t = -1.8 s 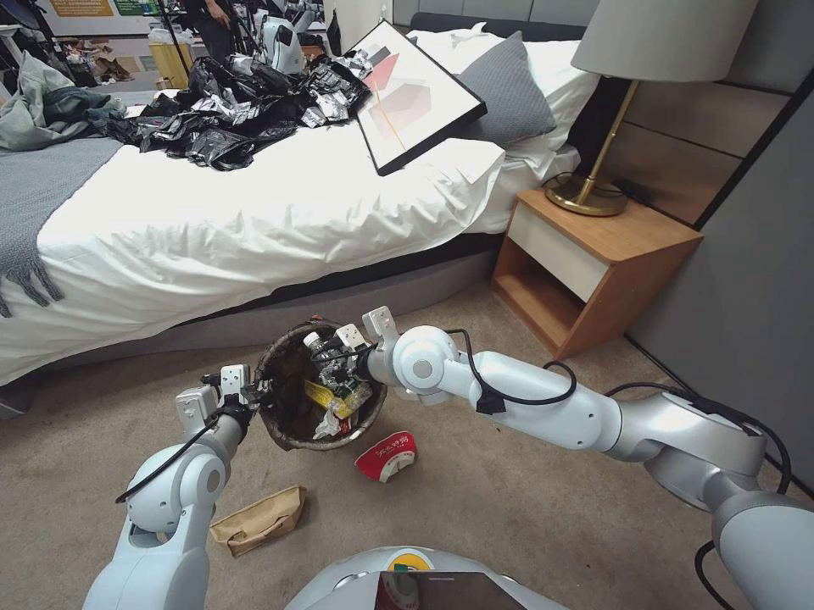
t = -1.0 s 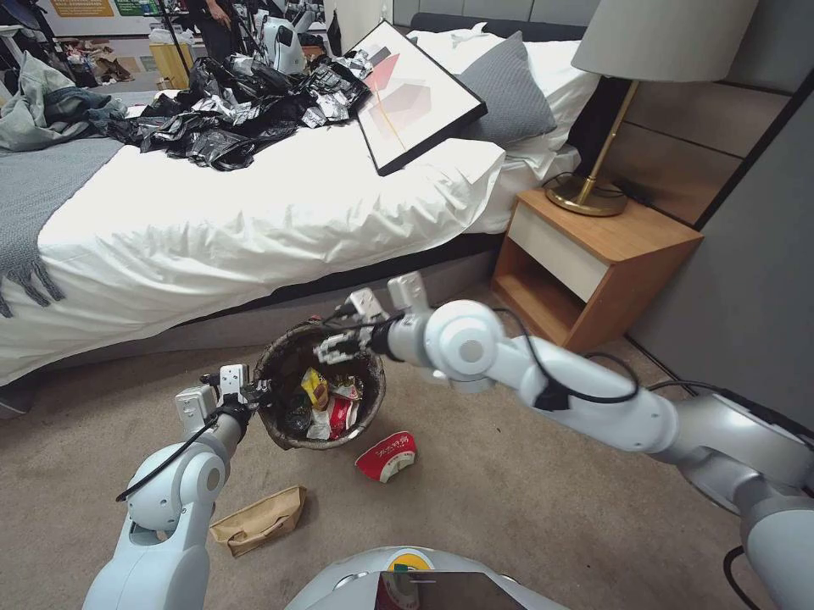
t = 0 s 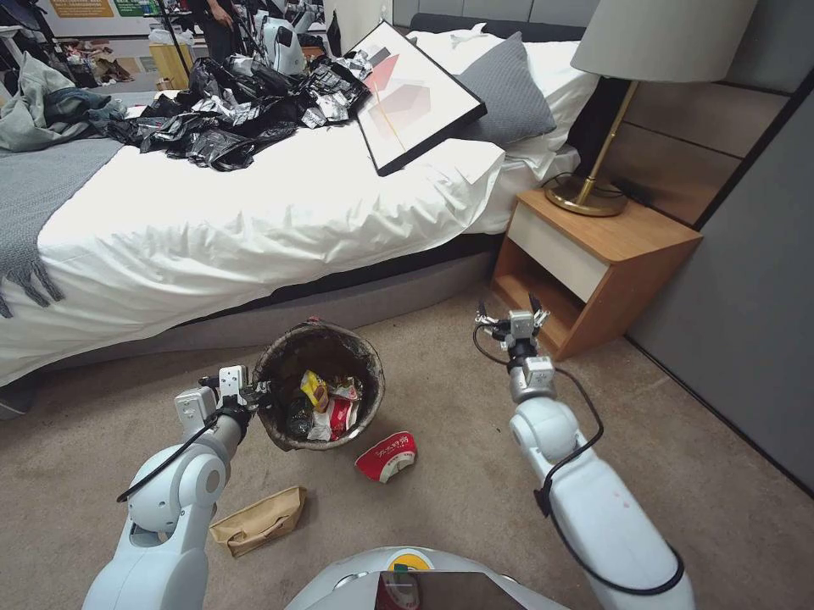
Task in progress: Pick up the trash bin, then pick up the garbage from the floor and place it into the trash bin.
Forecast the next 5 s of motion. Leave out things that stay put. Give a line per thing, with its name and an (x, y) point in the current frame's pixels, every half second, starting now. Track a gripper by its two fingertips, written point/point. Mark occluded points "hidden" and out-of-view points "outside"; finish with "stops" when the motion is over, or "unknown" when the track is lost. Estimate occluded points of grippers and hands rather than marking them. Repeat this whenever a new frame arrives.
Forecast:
crushed red paper cup: (387, 456) (389, 456) (402, 457) (418, 457) stops
brown paper bag: (259, 520) (262, 518) (276, 508) (294, 496) stops
robot's right gripper: (531, 290)/(483, 294) (546, 303)/(496, 305) (544, 304)/(494, 306) (503, 335)/(461, 327) (419, 377)/(388, 352) (438, 402)/(408, 375) (461, 447)/(420, 444) (457, 448)/(418, 456) (455, 421)/(425, 449) (440, 401)/(414, 434) (408, 427)/(387, 468)

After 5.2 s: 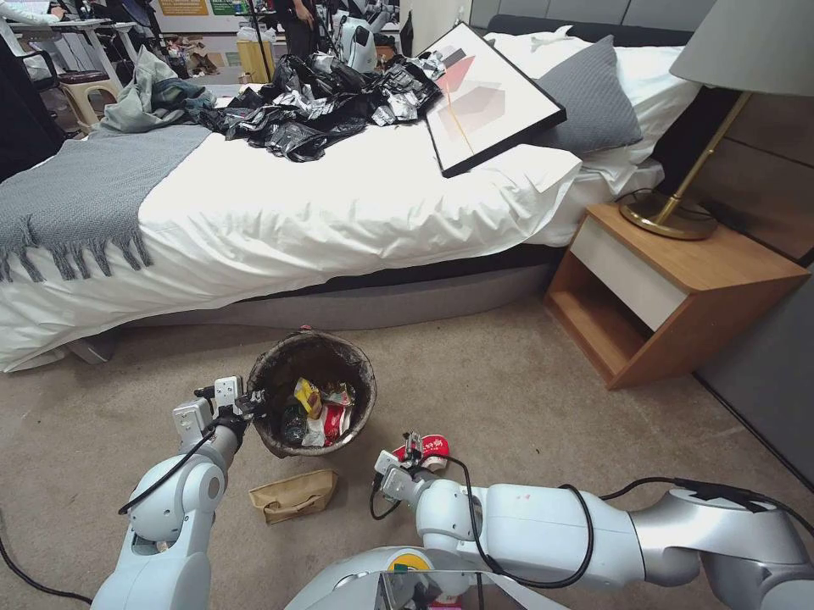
crushed red paper cup: (418, 457) (418, 457) (423, 462) (427, 466) (430, 466) (420, 456) (420, 455) (420, 455) (420, 454) (414, 449) (413, 414)
robot's right gripper: (403, 436)/(383, 479) (413, 457)/(392, 500) (426, 472)/(405, 515) (436, 467)/(415, 510) (441, 461)/(421, 503) (443, 446)/(423, 486) (441, 435)/(423, 474) (439, 437)/(426, 466) (435, 443)/(429, 457) (433, 447)/(433, 447) (430, 425)/(430, 425)

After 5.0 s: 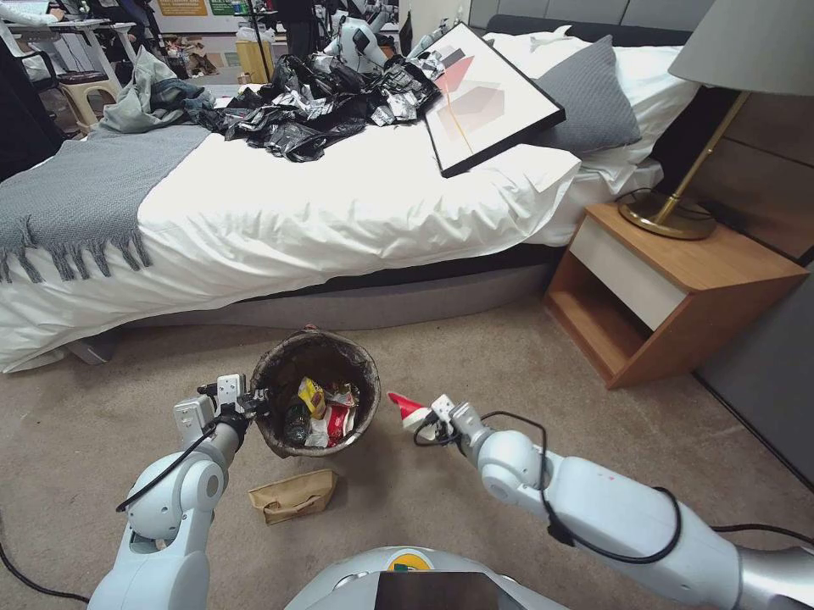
crushed red paper cup: (413, 414) (430, 343) (397, 264) (342, 332) (341, 362) (326, 397) (338, 407) (334, 403) (327, 402) stops
brown paper bag: (294, 496) (294, 496) (294, 496) (294, 496) (294, 496) (294, 496) (294, 496) (295, 495) (300, 491) (311, 485) (325, 479)
yellow wrapper: (312, 396) (314, 398) (319, 396) (320, 395) (322, 393) hidden (313, 387) (309, 384) (302, 383) (297, 383) (294, 384)
robot's right gripper: (430, 425)/(430, 425) (455, 361)/(455, 361) (402, 294)/(402, 294) (361, 358)/(361, 358) (363, 367)/(362, 367) (365, 374)/(348, 377) (373, 371)/(333, 376) (416, 293)/(373, 295) (495, 323)/(455, 314) (485, 334)/(446, 326) (491, 337)/(451, 328)

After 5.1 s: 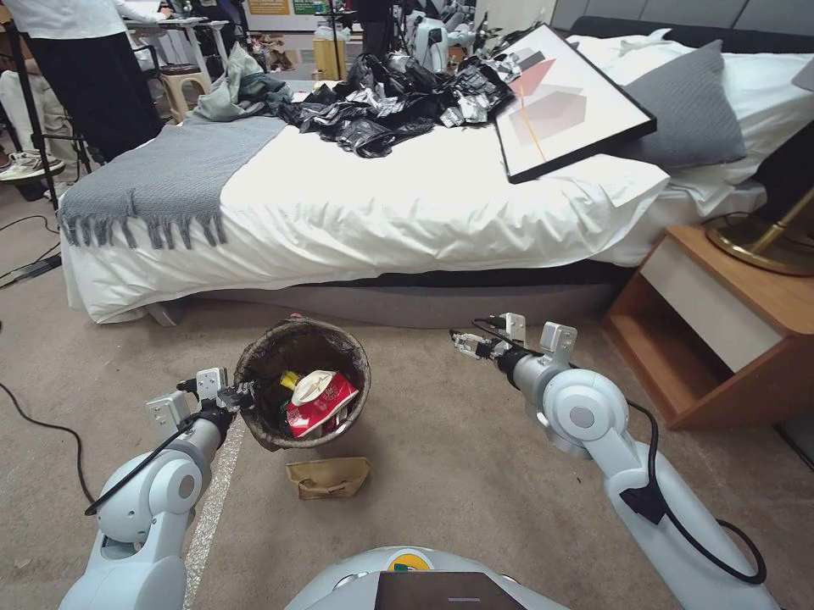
brown paper bag: (328, 478) (347, 471) (366, 465) (392, 463) (417, 461) (431, 463) stops
robot's right gripper: (492, 338)/(452, 329) (485, 341)/(445, 335) (486, 343)/(446, 336) (485, 345)/(445, 340) (487, 348)/(447, 343) (501, 341)/(460, 355) (464, 403)/(435, 433) (440, 434)/(414, 470) (435, 449)/(411, 487) (446, 454)/(421, 490) (443, 453)/(426, 475)

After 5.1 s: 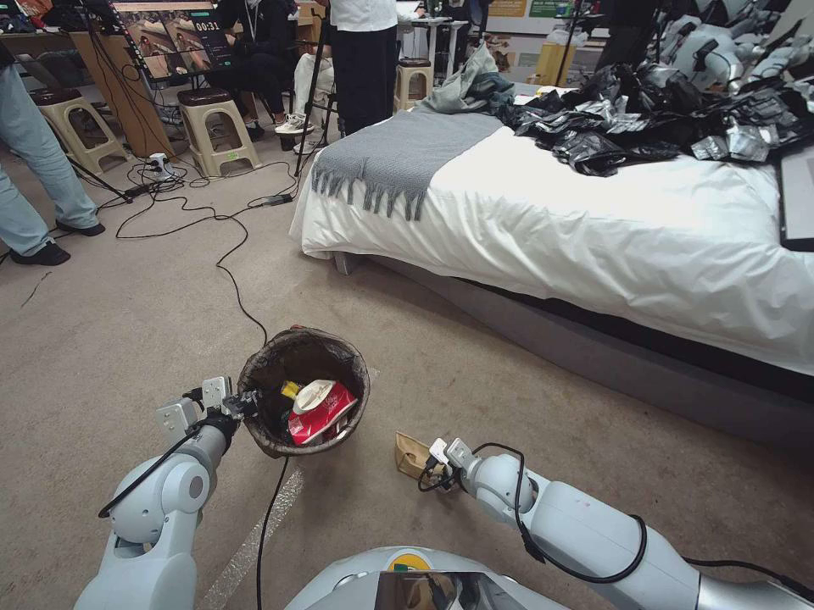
brown paper bag: (430, 461) (432, 446) (426, 385) (419, 324) (378, 250) (320, 300) (305, 347) (317, 376) (318, 396) (309, 407) (306, 406)
robot's right gripper: (442, 454)/(428, 472) (439, 450)/(438, 450) (440, 442)/(440, 443) (445, 384)/(445, 384) (400, 250)/(400, 250) (307, 325)/(306, 325) (322, 356)/(320, 358) (326, 339)/(302, 356) (340, 327)/(298, 353) (497, 205)/(447, 212) (663, 274)/(594, 270)

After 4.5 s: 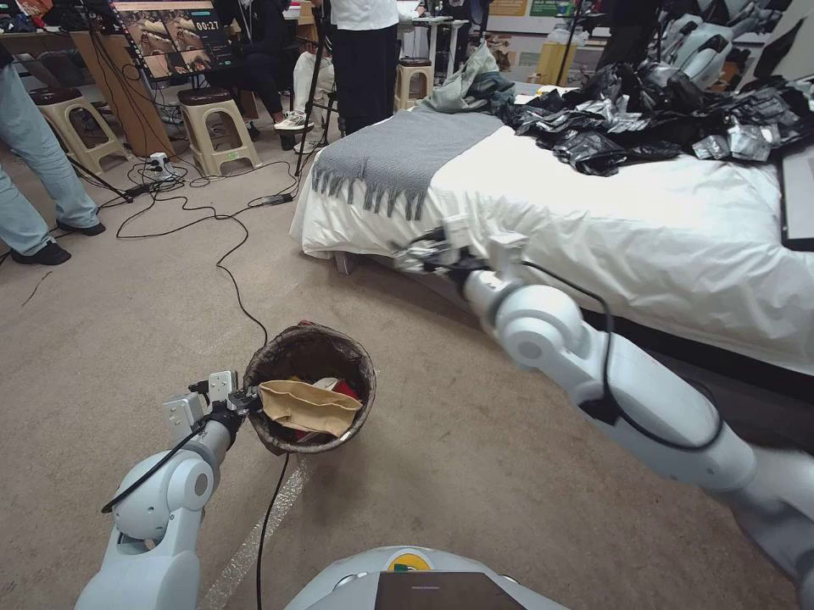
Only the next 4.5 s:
robot's left gripper: (260, 374)/(260, 374) (259, 370)/(260, 370) (258, 369)/(258, 369) (253, 369)/(253, 369) (253, 371)/(253, 371) (252, 372)/(253, 372) (253, 373)/(253, 373) (261, 350)/(261, 350) (277, 365)/(277, 365) (282, 379)/(287, 377)
robot's right gripper: (497, 205)/(447, 212) (663, 274)/(594, 270) (650, 305)/(585, 295) (641, 311)/(578, 301) (637, 314)/(575, 303) (625, 319)/(565, 309) (612, 322)/(554, 312) (593, 319)/(537, 312) (577, 323)/(523, 316) (574, 328)/(520, 321)

